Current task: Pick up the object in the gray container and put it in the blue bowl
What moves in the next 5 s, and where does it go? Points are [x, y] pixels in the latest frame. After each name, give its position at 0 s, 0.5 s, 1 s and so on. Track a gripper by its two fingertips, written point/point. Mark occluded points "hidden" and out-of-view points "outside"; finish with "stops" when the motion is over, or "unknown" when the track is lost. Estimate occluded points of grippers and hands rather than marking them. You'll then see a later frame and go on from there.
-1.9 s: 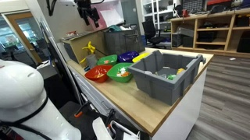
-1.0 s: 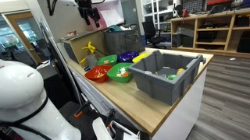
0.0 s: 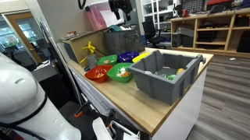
gripper: [129, 20]/[119, 19] [144, 24]/[134, 24] [160, 32]/[149, 32] [167, 45]/[157, 43] [170, 50]/[160, 47] [170, 52]/[160, 49] [172, 65]/[165, 61] [170, 74]/[165, 68] [167, 79]/[165, 73] [166, 82]/[165, 79] [169, 76]/[169, 76]

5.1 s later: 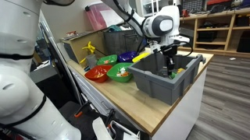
small gray plush toy: [165, 72] [162, 61] [158, 50] [150, 46] [141, 45] [139, 45] [131, 51] [126, 56] [123, 55] [124, 60] [125, 61]
gripper: [170, 75]/[170, 74] [171, 58]/[171, 58] [166, 48]/[166, 48] [153, 47]/[153, 47] [144, 47]/[144, 47] [144, 47]/[144, 47] [136, 51]/[136, 51] [128, 56]/[127, 56] [126, 54]/[126, 54] [126, 56]/[125, 55] [125, 55]/[121, 52]

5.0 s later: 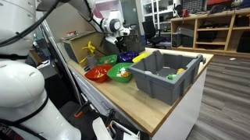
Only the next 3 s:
gripper: [125, 55]/[121, 52] [121, 51]/[116, 49] [117, 46]/[110, 45] [116, 37]/[107, 40] [114, 28]/[104, 32] [113, 25]/[102, 29] [110, 22]/[98, 26]

